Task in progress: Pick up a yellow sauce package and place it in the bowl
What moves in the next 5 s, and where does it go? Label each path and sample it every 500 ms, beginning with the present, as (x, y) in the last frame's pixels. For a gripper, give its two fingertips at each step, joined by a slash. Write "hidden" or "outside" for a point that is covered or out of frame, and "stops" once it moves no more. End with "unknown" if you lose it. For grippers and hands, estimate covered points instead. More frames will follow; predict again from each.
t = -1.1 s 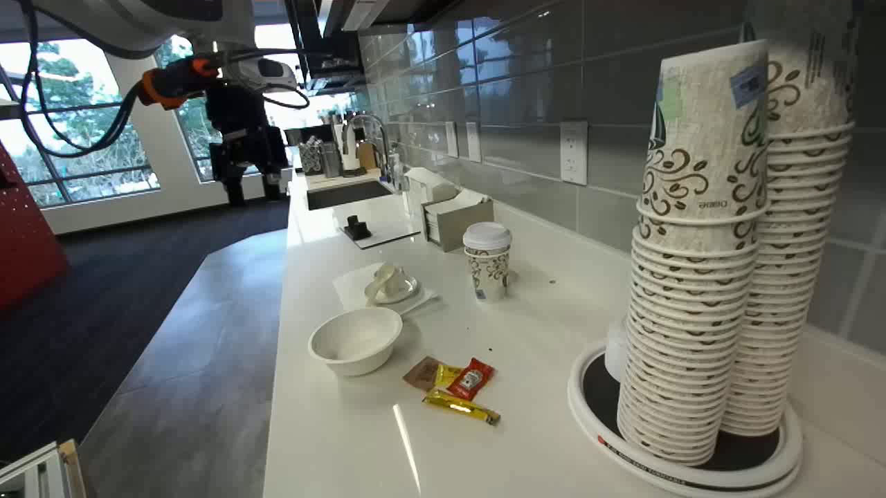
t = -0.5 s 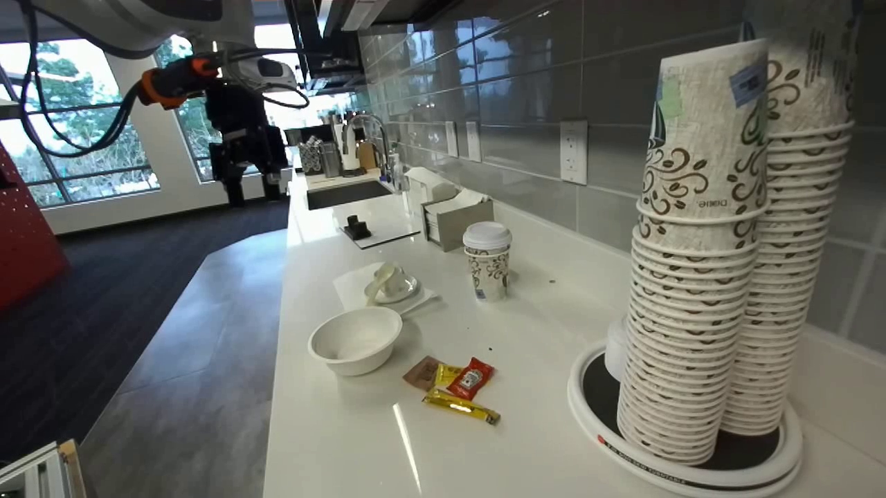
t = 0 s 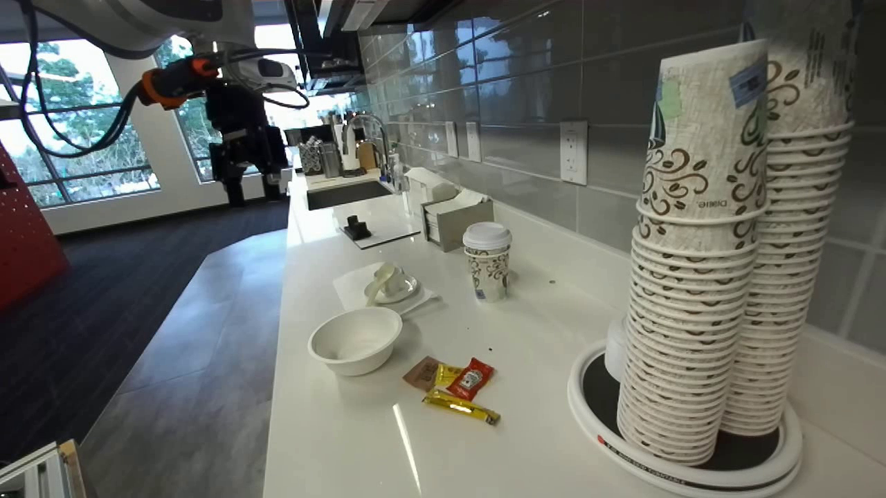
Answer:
gripper: (274, 201)/(241, 207) (305, 217)/(280, 213) (368, 250)/(353, 231) (395, 288)/(396, 261) (399, 308)/(414, 281) (399, 314)/(415, 286) (420, 342)/(433, 313) (442, 360)/(449, 342) (452, 376)/(461, 356) (447, 386)/(456, 367) (444, 383)/(456, 360)

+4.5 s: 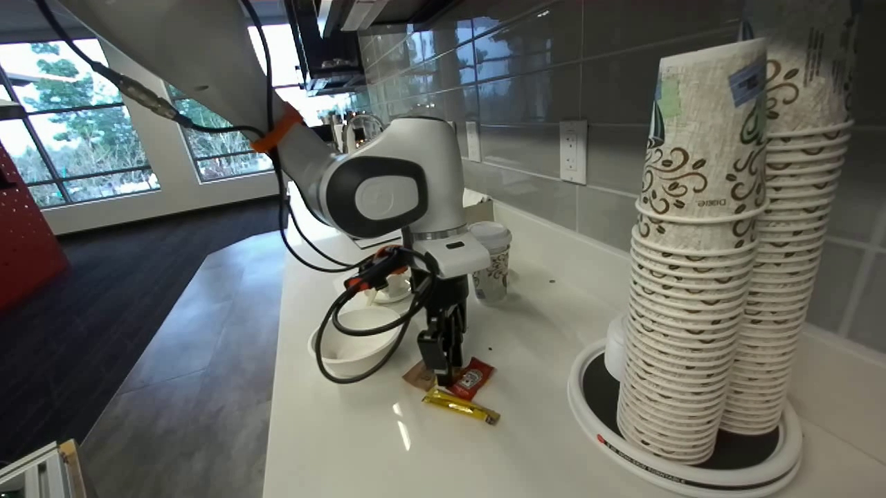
small yellow sauce packet: (447, 378) (451, 376) (454, 375) (457, 370) (462, 362) (454, 352) (427, 344) (398, 334) (373, 328) (352, 332) (345, 357)
red ketchup packet: (471, 379) (472, 380) (473, 382) (477, 381) (478, 375) (472, 369) (452, 368) (449, 372) stops
gripper: (447, 385)/(456, 367) (444, 384)/(456, 360) (448, 384)/(458, 363) (453, 378)/(460, 363) (460, 367)/(461, 363) (457, 353)/(457, 352) (422, 350)/(422, 349) (387, 338)/(387, 338) (362, 333)/(362, 332) (346, 331)/(345, 330) (350, 322)/(338, 306)

